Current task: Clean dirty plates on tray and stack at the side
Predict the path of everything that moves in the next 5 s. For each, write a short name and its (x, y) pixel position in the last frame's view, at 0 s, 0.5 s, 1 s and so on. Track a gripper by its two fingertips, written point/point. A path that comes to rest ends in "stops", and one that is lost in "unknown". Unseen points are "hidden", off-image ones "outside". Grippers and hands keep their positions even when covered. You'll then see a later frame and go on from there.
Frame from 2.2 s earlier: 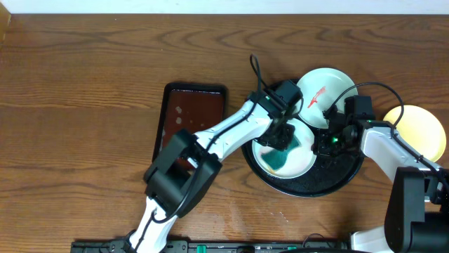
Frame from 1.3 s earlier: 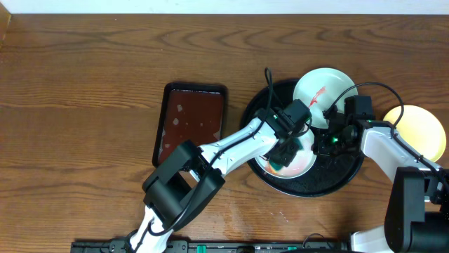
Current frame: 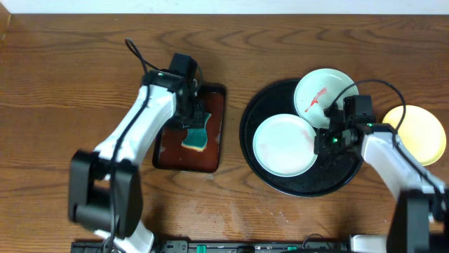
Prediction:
pale green plate: (285, 145) (302, 125) (282, 129) (281, 127) (282, 124) (284, 124) (280, 124) (351, 116) (389, 118) (405, 128) (415, 134)
robot's left gripper: (186, 124)/(201, 124) (176, 111)/(204, 111) stops
robot's right gripper: (316, 144)/(316, 144) (335, 122)/(335, 122) (313, 124)/(313, 124) (305, 125)/(305, 125) (306, 123)/(306, 123) (306, 123)/(306, 123) (308, 120)/(308, 120) (370, 119)/(370, 119) (438, 153)/(438, 153) (414, 125)/(423, 137) (354, 97)/(367, 100)

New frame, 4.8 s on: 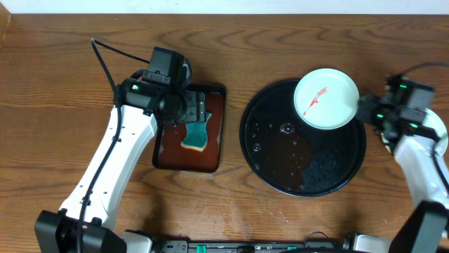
green and yellow sponge: (196, 132) (196, 132) (196, 132) (196, 132) (196, 132) (196, 133) (194, 136) (194, 137) (195, 138) (196, 135) (210, 128)
pale green plate: (326, 98) (314, 116) (301, 133) (292, 144) stops
robot's left gripper: (176, 111)/(204, 111) (176, 111)/(204, 111) (176, 111)/(204, 111) (176, 111)/(204, 111) (176, 119)/(204, 119) (194, 143)/(196, 143) (188, 124)/(204, 123) (197, 127)/(198, 127) (185, 134)/(202, 134) (197, 138)/(198, 138) (210, 114)/(211, 114)
robot's right gripper: (360, 100)/(372, 105) (355, 106)/(356, 106) (353, 122)/(353, 122) (320, 145)/(320, 145) (318, 127)/(333, 126) (314, 131)/(326, 131) (314, 132)/(325, 132) (311, 140)/(323, 140) (317, 134)/(329, 135) (316, 133)/(329, 134) (318, 141)/(326, 142)

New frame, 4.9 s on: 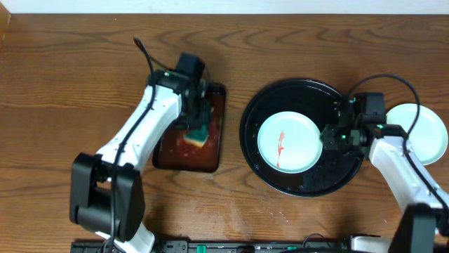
green and yellow sponge: (197, 129) (259, 123) (289, 150) (269, 137) (281, 134) (273, 134) (266, 134) (236, 137) (201, 140) (187, 141) (187, 140)
pale green plate: (290, 142) (290, 142) (290, 143) (287, 140) (284, 138) (284, 139) (285, 140) (285, 140) (285, 140) (297, 139) (317, 138)
robot's left gripper: (200, 123)/(202, 123) (261, 118)/(262, 119) (290, 149)/(292, 149) (257, 133)/(258, 133) (285, 134)/(286, 134) (297, 151)/(298, 151) (257, 132)/(258, 132) (249, 120)/(250, 120) (191, 120)/(194, 120) (179, 124)/(196, 123) (172, 112)/(203, 111)
robot's right gripper: (321, 137)/(330, 139) (318, 142)/(318, 142) (318, 142)/(318, 142) (314, 143)/(314, 143) (314, 143)/(314, 143) (314, 143)/(314, 143) (314, 143)/(314, 143) (313, 143)/(315, 143) (314, 140)/(314, 140) (326, 134)/(326, 134) (329, 120)/(329, 120)

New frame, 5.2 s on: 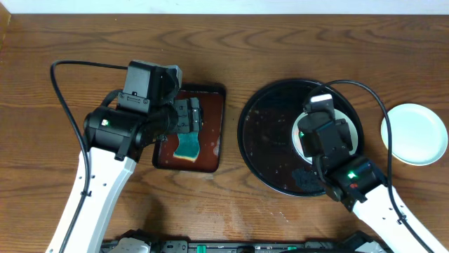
pale green plate: (325, 137) (324, 137) (324, 137) (324, 137) (322, 132) (307, 119) (290, 117) (285, 121) (283, 123) (292, 119) (348, 113)
robot's right gripper: (324, 120)/(324, 120) (353, 131)/(364, 134) (350, 138)/(358, 142) (353, 140)/(359, 143) (351, 144)/(351, 144) (341, 120)/(341, 120) (323, 116)/(323, 116) (312, 120)/(312, 120) (307, 121)/(307, 121) (313, 115)/(313, 115) (378, 122)/(378, 122)

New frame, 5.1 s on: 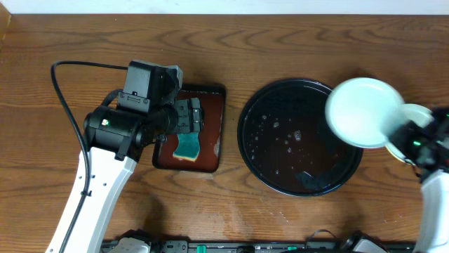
pale green plate: (365, 112) (413, 133) stops
robot's left gripper: (173, 112)/(204, 112) (173, 112)/(204, 112) (173, 112)/(204, 112) (173, 112)/(204, 112) (173, 112)/(204, 112) (173, 112)/(204, 112) (173, 112)/(204, 112) (173, 112)/(204, 112) (148, 95)/(182, 94) (125, 123)/(160, 126) (124, 142)/(156, 142)
robot's right gripper: (400, 132)/(400, 132) (434, 152)/(438, 163) (374, 100)/(387, 107) (287, 127)/(316, 120) (305, 141)/(343, 120) (303, 164)/(340, 144) (297, 159)/(332, 141) stops

